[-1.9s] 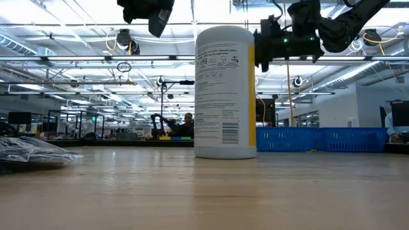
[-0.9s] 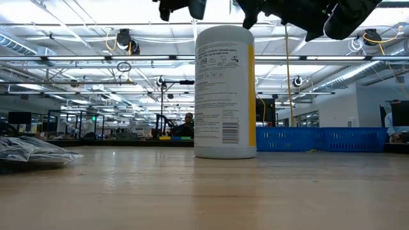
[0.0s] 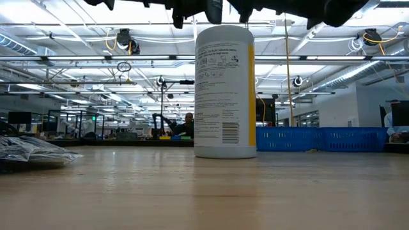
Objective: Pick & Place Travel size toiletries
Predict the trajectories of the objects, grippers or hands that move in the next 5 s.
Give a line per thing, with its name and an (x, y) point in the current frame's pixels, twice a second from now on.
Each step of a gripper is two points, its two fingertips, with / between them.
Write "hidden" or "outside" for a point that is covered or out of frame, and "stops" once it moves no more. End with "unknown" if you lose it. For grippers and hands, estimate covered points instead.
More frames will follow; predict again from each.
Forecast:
small gray toiletry tube: (214, 8) (216, 12) (216, 14) (215, 14) (215, 14) (215, 15) (219, 17) (246, 27) (283, 48) (308, 76) (322, 99)
robot's left gripper: outside (218, 5)/outside (218, 8)/outside (218, 7)/outside (218, 8)/outside (218, 9)/outside (216, 13)/outside outside outside (174, 5)/outside (168, 11)/outside
robot's right gripper: outside outside outside outside outside outside outside outside/(217, 6) (259, 37)/(262, 38) (284, 77)/(290, 73) (302, 92)/(311, 88)

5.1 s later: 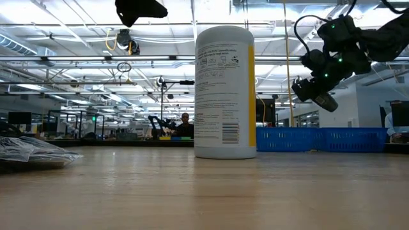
small gray toiletry tube: (324, 101) (323, 114) (321, 118) hidden hidden hidden hidden hidden hidden hidden hidden
plastic-wrapped round dark pad: (19, 144) (19, 144) (19, 144) (19, 144) (19, 144) (19, 144) (19, 144) (14, 139) (8, 137) (14, 116) (107, 52)
robot's left gripper: (169, 13)/outside (169, 13)/outside (169, 13)/outside (169, 14)/outside (132, 64)/(136, 51) (67, 97)/(76, 90) (8, 127)/(15, 135) outside outside (8, 108)/(8, 108) (106, 44)/(106, 44)
robot's right gripper: (302, 94)/(311, 89) (301, 108)/(309, 103) (300, 113)/(307, 108) (299, 114)/(308, 108) (287, 96)/(295, 91) (274, 73)/(282, 71) (267, 59)/(274, 59) stops

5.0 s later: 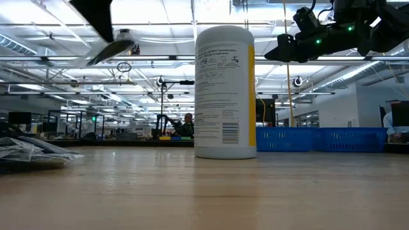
plastic-wrapped round dark pad: (107, 52) (142, 16) (190, 2) (233, 0) (248, 0) (262, 0) (270, 0) (268, 0) (256, 10) (254, 54) (267, 86)
robot's left gripper: (106, 44)/(106, 44) (145, 8)/(145, 8) outside outside outside outside outside outside outside outside (176, 21)/(177, 15)
robot's right gripper: (265, 56)/(273, 57) (265, 56)/(273, 57) (257, 37)/(260, 42) (263, 13)/(258, 21) outside outside outside outside (265, 3)/(265, 3) (259, 51)/(259, 51) (271, 82)/(271, 82)

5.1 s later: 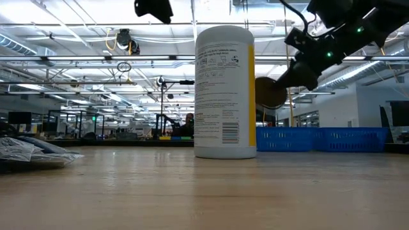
plastic-wrapped round dark pad: (270, 93) (279, 106) (281, 123) hidden hidden hidden hidden hidden hidden hidden hidden
plastic-wrapped round dark pad: (5, 135) (5, 135) (5, 135) (5, 135) (5, 135) (5, 135) (5, 135) (5, 135) (5, 135) (9, 135) (34, 103)
robot's left gripper: (171, 25)/(172, 19) (146, 41)/(147, 36) (120, 65)/(121, 61) (114, 62)/(114, 58) (106, 61)/(106, 57) (52, 48)/(50, 40) outside outside outside outside outside
robot's right gripper: (274, 87)/(274, 87) (285, 100)/(285, 100) (286, 116)/(286, 116) (282, 119)/(281, 116) (273, 113)/(273, 105) (267, 89)/(268, 82) (266, 86)/(268, 80) stops

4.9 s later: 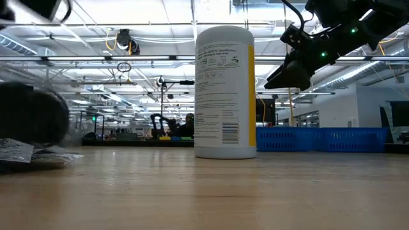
plastic-wrapped round dark pad: (29, 115) (54, 57) (99, 20) (141, 3) hidden hidden hidden hidden hidden hidden (240, 14)
robot's left gripper: outside (53, 38)/(53, 38) (101, 2)/(101, 2) outside outside outside outside outside outside outside outside
robot's right gripper: (266, 86)/(268, 80) (266, 86)/(268, 80) (258, 71)/(262, 67) (251, 28)/(254, 30) outside/(252, 6) outside outside outside outside outside outside

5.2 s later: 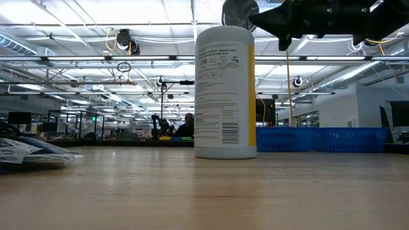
plastic-wrapped round dark pad: (240, 14) (254, 55) (266, 85) (275, 106) (280, 119) hidden hidden hidden hidden hidden hidden
robot's left gripper: outside (152, 14)/(155, 14) (139, 27)/(142, 23) (134, 29)/(137, 26) (131, 30)/(133, 26) (128, 32)/(130, 27) (107, 36)/(109, 29) (63, 85)/(61, 79) (14, 133)/(2, 124) (2, 155)/outside outside
robot's right gripper: (251, 18)/(251, 18) (264, 59)/(264, 59) (278, 87)/(278, 87) (287, 105)/(287, 105) (291, 118)/(291, 118) (289, 118)/(288, 114) (285, 99)/(287, 92) (274, 60)/(278, 57) (273, 58)/(275, 55) stops

